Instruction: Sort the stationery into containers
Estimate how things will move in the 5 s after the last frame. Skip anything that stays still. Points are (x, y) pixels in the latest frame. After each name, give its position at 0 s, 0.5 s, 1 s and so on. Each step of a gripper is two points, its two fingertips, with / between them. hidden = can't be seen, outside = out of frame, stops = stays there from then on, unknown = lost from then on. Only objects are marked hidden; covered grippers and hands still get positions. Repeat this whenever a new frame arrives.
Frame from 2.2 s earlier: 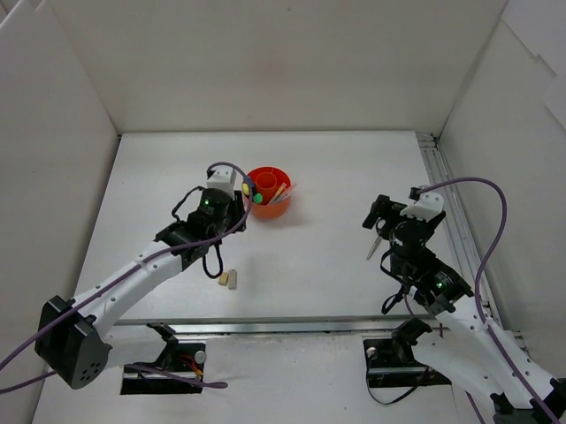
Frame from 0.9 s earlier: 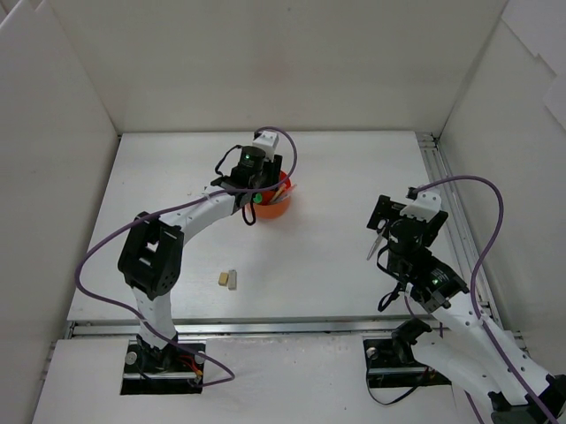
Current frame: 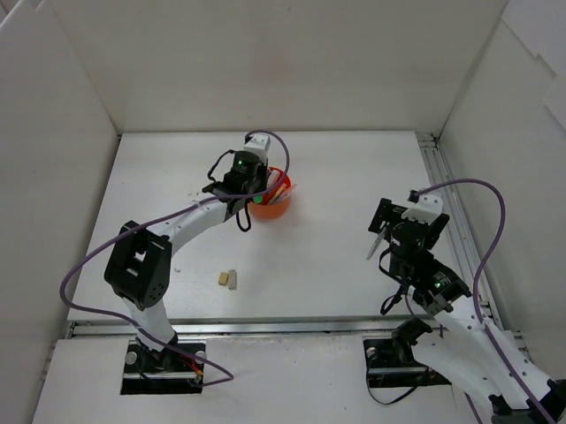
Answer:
grey-white eraser: (232, 279) (232, 279) (232, 279) (232, 279) (232, 279) (232, 278) (232, 277) (236, 275) (243, 273) stops
robot's left gripper: (266, 179)/(266, 179) (268, 185)/(268, 185) (246, 170)/(275, 175) (203, 275)/(232, 271) (203, 290)/(226, 284) (210, 283)/(227, 282) (213, 273)/(226, 272) (222, 276)/(230, 275) (222, 284)/(239, 282) (226, 281)/(236, 280) (225, 273)/(230, 272)
robot's right gripper: (382, 208)/(416, 218) (380, 210)/(414, 219) (368, 214)/(402, 218) (356, 218)/(389, 221) (352, 220)/(385, 224) (353, 221)/(386, 224) (356, 221)/(388, 225) (358, 219)/(390, 223) stops

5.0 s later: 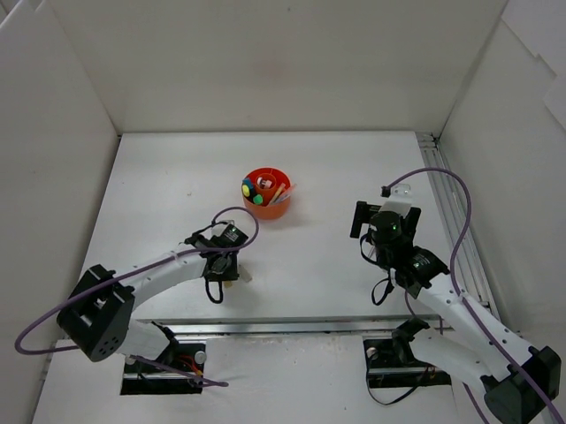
robot's left gripper: (226, 277)/(231, 277) (230, 186)/(234, 186) (260, 155)/(263, 158) (260, 164)/(262, 167) (260, 163)/(265, 168) (246, 157)/(267, 173) (205, 227)/(236, 221) (231, 277)/(261, 270) (246, 275)/(254, 273) (242, 242)/(245, 242) (238, 150)/(241, 151)
robot's right gripper: (359, 218)/(392, 223) (365, 212)/(399, 218) (364, 210)/(398, 215) (364, 211)/(397, 215) (362, 211)/(396, 214) (363, 210)/(396, 213) (366, 220)/(398, 227) (364, 228)/(395, 234) (361, 230)/(392, 236) (364, 228)/(396, 234) (365, 219)/(398, 225)

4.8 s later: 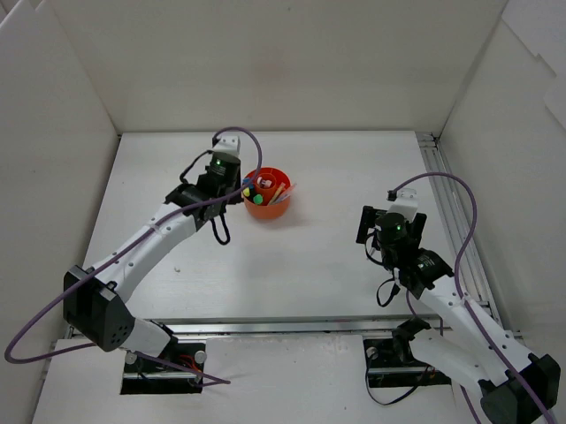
black-handled scissors: (379, 237) (379, 237) (379, 237) (379, 237) (379, 237) (379, 237) (380, 237) (380, 234) (369, 210) hidden hidden
robot's left gripper: (233, 191)/(236, 191) (259, 150)/(261, 152) (261, 165)/(262, 167) (257, 169)/(263, 174) (248, 161)/(268, 178) (208, 172)/(238, 186) (201, 208)/(232, 213) (193, 207)/(225, 210) (188, 209)/(221, 212) (182, 211)/(215, 213) (173, 216)/(208, 216)
robot's right gripper: (365, 226)/(398, 231) (364, 215)/(397, 219) (365, 217)/(398, 220) (366, 218)/(399, 221) (372, 216)/(404, 222) (388, 219)/(413, 230) (395, 224)/(407, 230) (391, 226)/(396, 229) (391, 220)/(391, 220) (349, 142)/(349, 142) (293, 121)/(293, 121)

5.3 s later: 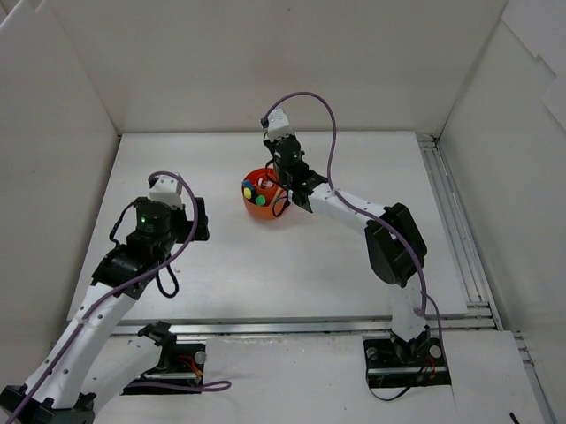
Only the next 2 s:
robot's left gripper: (171, 217)/(206, 217) (172, 220)/(206, 221) (172, 221)/(206, 221) (167, 231)/(200, 226) (173, 234)/(205, 229)
robot's right gripper: (284, 133)/(284, 133) (281, 148)/(282, 148) (269, 165)/(286, 158) (310, 167)/(343, 167) (354, 212)/(386, 218)

